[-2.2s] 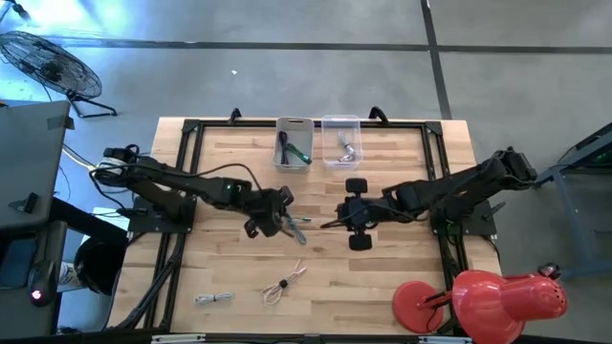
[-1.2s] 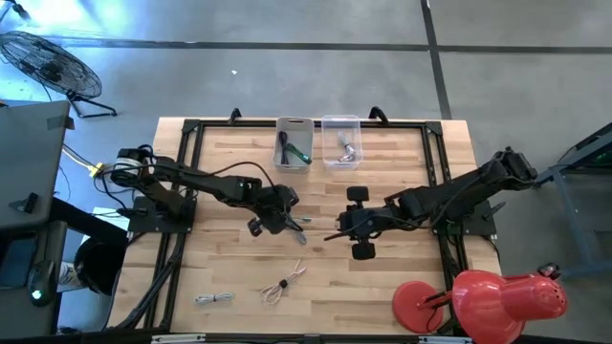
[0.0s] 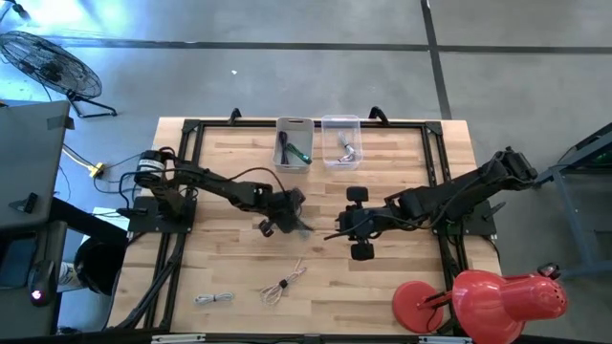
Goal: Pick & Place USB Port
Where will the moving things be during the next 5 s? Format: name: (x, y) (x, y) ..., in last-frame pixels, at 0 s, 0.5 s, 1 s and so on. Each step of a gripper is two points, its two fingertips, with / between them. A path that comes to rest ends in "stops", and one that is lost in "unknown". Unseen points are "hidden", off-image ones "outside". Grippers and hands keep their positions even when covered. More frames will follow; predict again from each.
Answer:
blue-grey coiled USB cable: (300, 227) (300, 207) (298, 185) (293, 160) (288, 149) stops
robot's left gripper: (295, 215)/(294, 216) (293, 207)/(292, 208) (288, 163)/(287, 165) (283, 146)/(282, 151) (286, 141)/(284, 147) (274, 141)/(272, 147) (259, 148)/(257, 154) (256, 154)/(253, 159) (262, 146)/(260, 151) (270, 150)/(268, 155) (271, 143)/(268, 147)

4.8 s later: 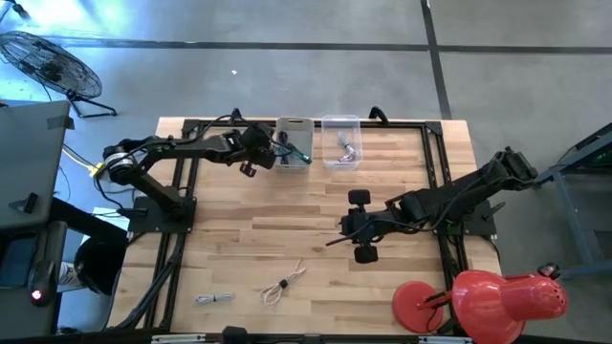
robot's left gripper: (270, 145)/(268, 150) (271, 143)/(269, 147) (266, 142)/(265, 142) (266, 142)/(266, 143) (265, 141)/(265, 142) (266, 135)/(266, 135) (257, 139)/(257, 139) (260, 148)/(260, 148) (265, 152)/(265, 152) (274, 136)/(274, 136) (264, 155)/(264, 155)

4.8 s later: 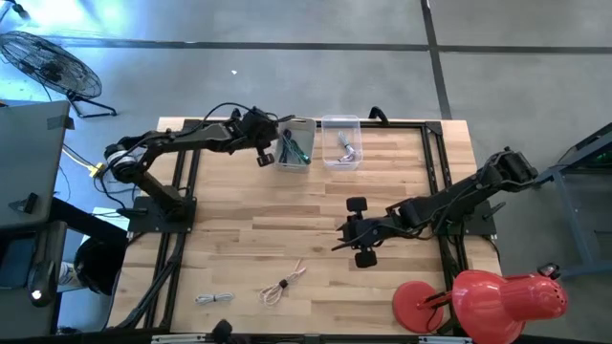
white coiled USB cable: (214, 298) (214, 298) (214, 298) (214, 298) (214, 298) (214, 298) (214, 298) (214, 298) hidden hidden (251, 252)
robot's left gripper: (272, 136)/(272, 136) (252, 175)/(252, 175) (242, 217)/(242, 217) (250, 246)/(249, 249) (238, 250)/(234, 261) (218, 276)/(215, 288) (222, 294)/(219, 307) (222, 290)/(220, 303) (223, 281)/(221, 293) (229, 279)/(229, 279) (261, 249)/(261, 249)
robot's right gripper: (339, 239)/(338, 232) (339, 242)/(338, 235) (337, 244)/(336, 236) (337, 258)/(335, 250) (336, 258)/(334, 251) (336, 259)/(334, 251) (335, 269)/(333, 261) (337, 273)/(334, 265) (339, 278)/(336, 270) (338, 276)/(335, 268) (331, 260)/(329, 252)

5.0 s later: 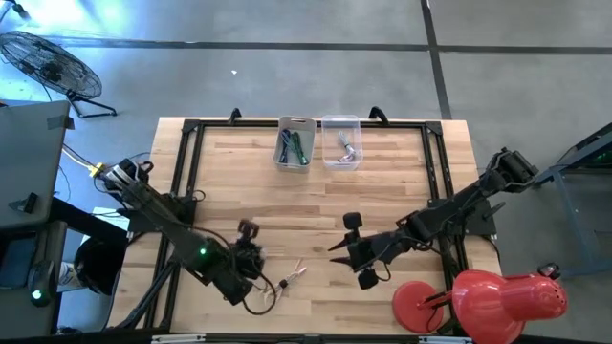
white coiled USB cable: (251, 252) (267, 222) (299, 208) (311, 207) (310, 211) (310, 217) (312, 221) stops
robot's left gripper: (261, 249)/(261, 249) (281, 223)/(281, 223) (309, 210)/(309, 210) (318, 211)/(318, 211) (316, 216)/(316, 216) (316, 220)/(316, 220) (316, 228)/(316, 228) stops
robot's right gripper: (331, 260)/(329, 252) (328, 242)/(327, 235) (330, 222)/(331, 215) (331, 210)/(334, 203) (329, 210)/(331, 202) (325, 220)/(329, 204) (322, 228)/(324, 212) (317, 231)/(318, 215) (314, 231)/(314, 215) (314, 235)/(313, 219) (308, 232)/(307, 217)

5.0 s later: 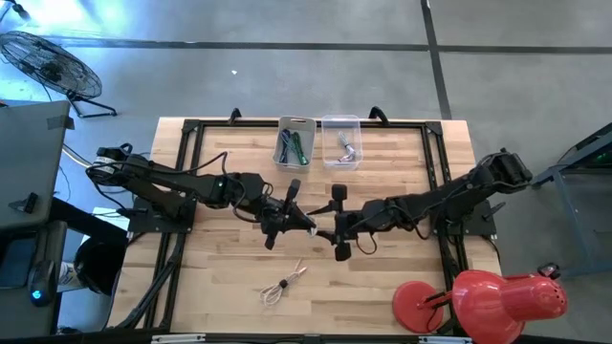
white coiled USB cable: (312, 226) (312, 226) (312, 226) (313, 226) (326, 193) (339, 159) (341, 141) stops
robot's left gripper: (316, 227)/(316, 227) (315, 227)/(315, 227) (316, 226)/(315, 228) (318, 220)/(314, 231) (313, 220)/(308, 232) (291, 199)/(287, 210) (285, 200)/(281, 211) (283, 203)/(279, 213) (279, 200)/(275, 210) (281, 231)/(276, 241) (277, 225)/(273, 235)
robot's right gripper: (308, 232)/(307, 217) (307, 221)/(306, 220) (308, 221)/(308, 220) (308, 223)/(308, 222) (321, 207)/(321, 206) (347, 162)/(347, 161) (348, 138)/(349, 137) (339, 141)/(341, 139) (327, 151)/(332, 143) (317, 188)/(318, 179) (318, 228)/(316, 218)

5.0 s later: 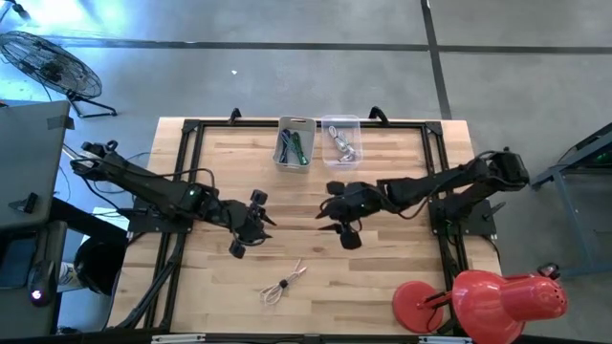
robot's left gripper: (277, 225)/(273, 235) (275, 247)/(271, 257) (281, 256)/(277, 265) (279, 260)/(276, 269) (281, 260)/(277, 270) (280, 269)/(276, 278) (280, 270)/(279, 278) (282, 282)/(283, 290) (277, 274)/(280, 280) (286, 279)/(288, 285) (279, 281)/(281, 287)
robot's right gripper: (318, 228)/(316, 218) (320, 230)/(317, 221) (322, 236)/(319, 226) (324, 242)/(321, 232) (327, 250)/(324, 240) (327, 251)/(324, 241) (332, 259)/(328, 249) (337, 267)/(332, 257) (341, 272)/(336, 262) stops

